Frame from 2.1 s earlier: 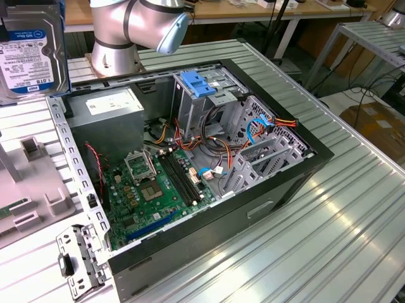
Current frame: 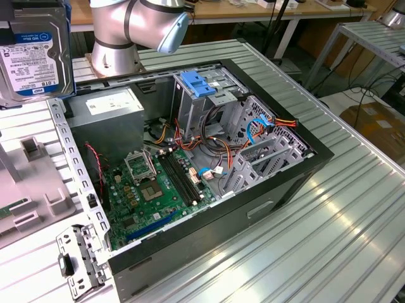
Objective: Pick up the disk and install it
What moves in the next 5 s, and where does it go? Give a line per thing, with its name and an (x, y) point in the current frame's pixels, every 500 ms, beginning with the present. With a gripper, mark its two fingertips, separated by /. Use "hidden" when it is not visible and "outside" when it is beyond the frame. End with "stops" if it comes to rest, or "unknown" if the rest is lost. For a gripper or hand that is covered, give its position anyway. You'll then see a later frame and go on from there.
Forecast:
hard disk in blue caddy: (32, 54) (33, 55) (34, 55) (35, 56) (37, 56) (38, 57) (40, 57) (41, 58) (43, 59) (45, 60) (47, 61)
gripper: (14, 44)/(22, 57) (15, 45)/(23, 58) (17, 45)/(25, 59) (19, 46)/(27, 59) (21, 46)/(29, 59) (23, 46)/(31, 60) (25, 47)/(33, 60) (27, 47)/(35, 61) (30, 48)/(38, 61) (31, 48)/(40, 62) (33, 49)/(42, 62)

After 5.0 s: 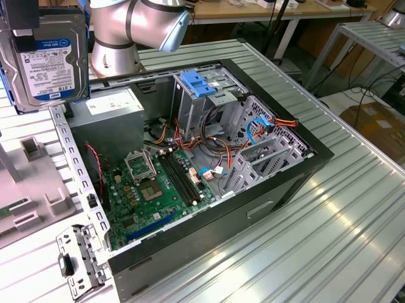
hard disk in blue caddy: (47, 61) (50, 61) (52, 61) (55, 62) (59, 62) (64, 62) (68, 63) (71, 63) (77, 65) (85, 68) (93, 72)
gripper: (33, 49)/(42, 62) (36, 49)/(44, 63) (40, 49)/(48, 63) (45, 50)/(53, 63) (50, 50)/(58, 63) (55, 50)/(64, 63) (60, 50)/(69, 63) (63, 51)/(72, 64) (66, 52)/(75, 65) (75, 56)/(84, 69) (85, 61)/(95, 75)

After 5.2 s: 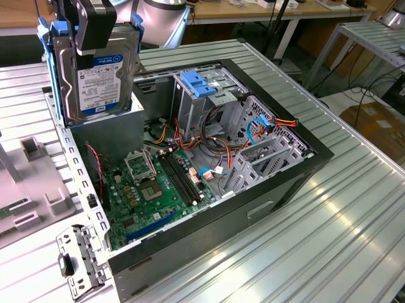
hard disk in blue caddy: (96, 74) (98, 75) (101, 77) (103, 78) (106, 79) (108, 81) (110, 82) (112, 84) (115, 85) (117, 87) (120, 89)
gripper: (86, 62)/(96, 75) (89, 63)/(99, 77) (91, 64)/(101, 78) (94, 66)/(104, 79) (96, 66)/(106, 80) (98, 68)/(108, 81) (101, 69)/(112, 83) (104, 70)/(114, 84) (106, 72)/(116, 86) (108, 73)/(119, 87) (111, 74)/(122, 89)

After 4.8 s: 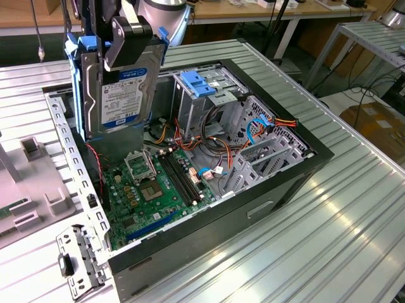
hard disk in blue caddy: (119, 88) (121, 90) (124, 91) (127, 93) (129, 95) (132, 96) (135, 98) (137, 99) (140, 101) (143, 102) (147, 105)
gripper: (110, 74)/(121, 88) (113, 75)/(123, 90) (115, 77)/(126, 91) (118, 78)/(129, 93) (121, 80)/(132, 94) (124, 81)/(135, 96) (126, 82)/(137, 97) (129, 84)/(141, 99) (132, 86)/(144, 100) (136, 87)/(148, 102) (139, 88)/(151, 103)

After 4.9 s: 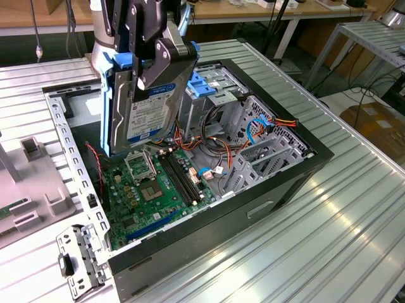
hard disk in blue caddy: (146, 104) (149, 106) (152, 107) (154, 109) (159, 111) (163, 113) (166, 114) (169, 115) (171, 116) (174, 118) (177, 119)
gripper: (138, 88)/(150, 103) (141, 89)/(153, 104) (144, 90)/(156, 106) (147, 92)/(159, 107) (151, 93)/(163, 109) (156, 95)/(168, 111) (159, 96)/(172, 112) (162, 97)/(175, 113) (165, 99)/(178, 114) (169, 100)/(181, 116) (172, 101)/(185, 117)

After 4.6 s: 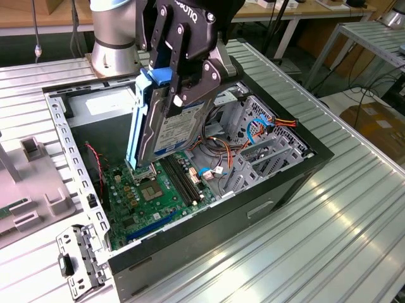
hard disk in blue caddy: (175, 118) (178, 119) (181, 121) (185, 122) (187, 123) (190, 124) (194, 126) (197, 128) (201, 129) (205, 130) (209, 131)
gripper: (169, 100)/(182, 116) (172, 101)/(185, 117) (176, 103)/(188, 118) (179, 104)/(192, 120) (182, 105)/(195, 121) (185, 106)/(198, 122) (188, 107)/(201, 123) (193, 109)/(206, 125) (197, 111)/(210, 127) (200, 112)/(214, 128) (205, 112)/(218, 128)

